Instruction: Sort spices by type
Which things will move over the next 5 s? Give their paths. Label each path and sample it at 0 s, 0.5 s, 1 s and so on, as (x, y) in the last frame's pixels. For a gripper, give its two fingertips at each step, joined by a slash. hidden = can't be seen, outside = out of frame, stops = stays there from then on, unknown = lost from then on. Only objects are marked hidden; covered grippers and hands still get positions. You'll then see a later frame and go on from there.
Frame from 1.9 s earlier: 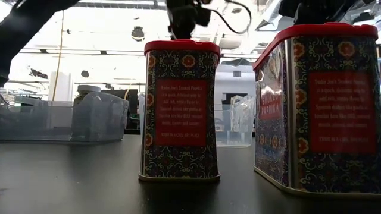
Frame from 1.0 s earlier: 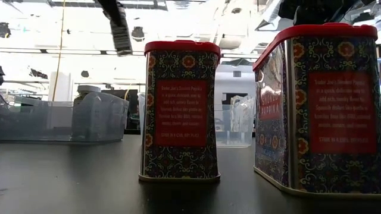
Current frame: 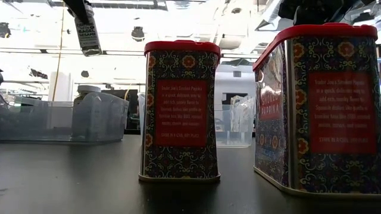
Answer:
white-lidded bagel seasoning jar: (88, 30) (88, 30) (79, 30) (58, 50) (51, 57) (50, 67) (55, 88) (58, 97) (61, 105) (61, 107) (61, 109)
robot's left gripper: (91, 31)/(87, 24) (91, 31)/(86, 24) (83, 31)/(77, 24) (64, 51)/(56, 45) (59, 59)/(47, 52) (60, 68)/(44, 62) (63, 88)/(48, 84) (69, 100)/(55, 98) (71, 101)/(57, 99) (74, 103)/(59, 102) (74, 104)/(60, 103)

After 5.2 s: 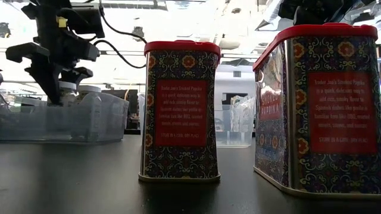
robot's left gripper: (72, 105)/(58, 104) (75, 103)/(62, 100) (72, 109)/(59, 107) (73, 108)/(60, 106) (73, 109)/(59, 106) (73, 108)/(57, 106) (77, 91)/(61, 86) (75, 76)/(67, 68) (86, 65)/(85, 53) (94, 47)/(90, 33) (89, 48)/(82, 31)
robot's right gripper: (279, 58)/(275, 71) (279, 58)/(275, 71) (279, 58)/(275, 71) (279, 58)/(275, 71) (279, 58)/(275, 71) (279, 58)/(275, 71) (279, 58)/(275, 71) (279, 58)/(275, 71) (278, 59)/(275, 72) (266, 67)/(269, 82) (256, 38)/(269, 53)

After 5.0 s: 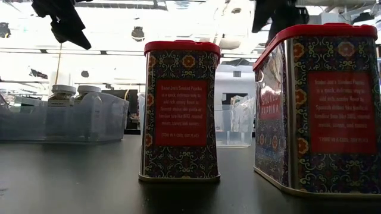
robot's left gripper: (89, 48)/(82, 31) (83, 53)/(73, 40) (82, 54)/(70, 43) (79, 60)/(65, 50) (78, 64)/(64, 55) stops
robot's right gripper: (256, 38)/(269, 53) (252, 15)/(294, 29) outside/(334, 2) outside/(340, 17) outside/(370, 6) (263, 17)/(353, 28) (256, 11)/(345, 27) (239, 2)/(346, 25) (246, 37)/(350, 53) (258, 55)/(361, 65) (264, 79)/(364, 87)

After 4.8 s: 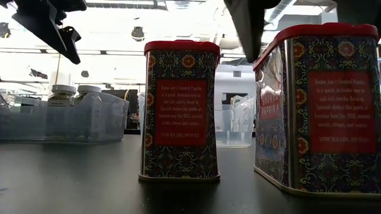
red-lidded smoked paprika tin: (318, 111) (324, 111) (339, 109) (310, 40) (318, 20) (350, 49) (352, 68) (348, 76) (353, 96) (345, 108) (345, 114)
robot's right gripper: (261, 77)/(368, 85) (280, 80)/(360, 85) (306, 78)/(374, 82) (326, 10)/(365, 25) (320, 5)/(328, 20) (373, 39)/(359, 48) (377, 62)/(356, 67) (365, 67)/(345, 73) (369, 87)/(347, 91) (359, 101)/(339, 103) (356, 108)/(336, 110)

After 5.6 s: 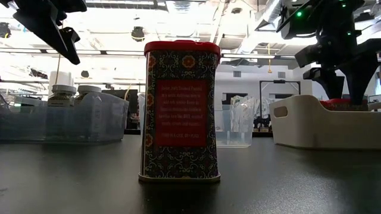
robot's right gripper: (357, 113)/(337, 114) (358, 112)/(337, 114) (359, 112)/(338, 114) (360, 112)/(338, 114) (359, 112)/(338, 114) (359, 112)/(337, 114) (363, 112)/(334, 115) (359, 112)/(332, 115) (353, 112)/(329, 115) (353, 99)/(329, 103) (368, 88)/(336, 98)

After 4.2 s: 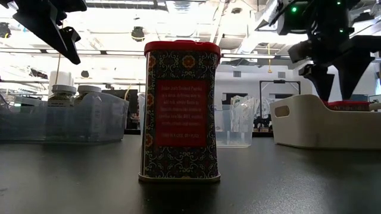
robot's right gripper: (347, 107)/(324, 110) (361, 91)/(333, 99) (372, 90)/(338, 99) outside/(349, 102) outside/(360, 101) outside/(353, 107) outside/(356, 111) outside/(352, 113) (377, 108)/(346, 112) outside/(362, 114) outside/(366, 114)

